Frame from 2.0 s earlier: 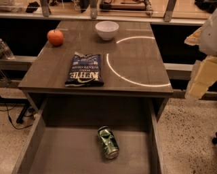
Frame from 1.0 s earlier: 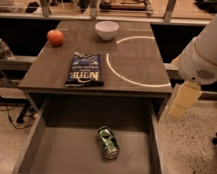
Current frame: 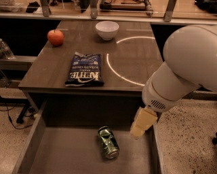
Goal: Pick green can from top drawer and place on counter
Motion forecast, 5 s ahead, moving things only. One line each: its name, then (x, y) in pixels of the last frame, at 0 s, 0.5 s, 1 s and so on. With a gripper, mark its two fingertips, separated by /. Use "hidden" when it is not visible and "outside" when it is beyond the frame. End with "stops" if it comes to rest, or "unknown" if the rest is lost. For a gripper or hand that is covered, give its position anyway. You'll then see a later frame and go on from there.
green soda can: (108, 142) (108, 142) (108, 142) (108, 142) (108, 142) (108, 142) (108, 142) (115, 139) (125, 133) (141, 117) (150, 107)
robot gripper: (135, 136)/(148, 95) (125, 143)/(140, 104) (111, 149)/(131, 115) (101, 148)/(123, 122) (90, 148)/(116, 127) (94, 147)/(116, 131) (99, 146)/(116, 135) (107, 144)/(121, 135) (117, 136)/(131, 128) (130, 120)/(145, 112) (138, 109)/(152, 101)

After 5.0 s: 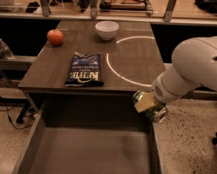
green soda can: (150, 107) (162, 97) (173, 82) (171, 79) (163, 73) (147, 58) (135, 50) (129, 53) (123, 56) (122, 59) (124, 59)
robot gripper: (138, 109)/(152, 101) (150, 102)/(162, 91) (161, 88)/(170, 75) (159, 85)/(169, 73) (152, 79)/(162, 67) (138, 63)/(147, 52) (127, 54)/(137, 45) (122, 58)/(131, 48) (116, 61)/(125, 51) (113, 65)/(124, 52) (110, 70)/(127, 47)

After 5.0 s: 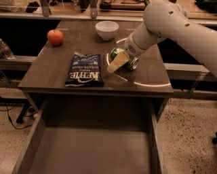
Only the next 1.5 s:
robot gripper: (110, 70)/(127, 47) (130, 56)/(149, 32) (150, 42)/(170, 17) (163, 32)/(184, 7)

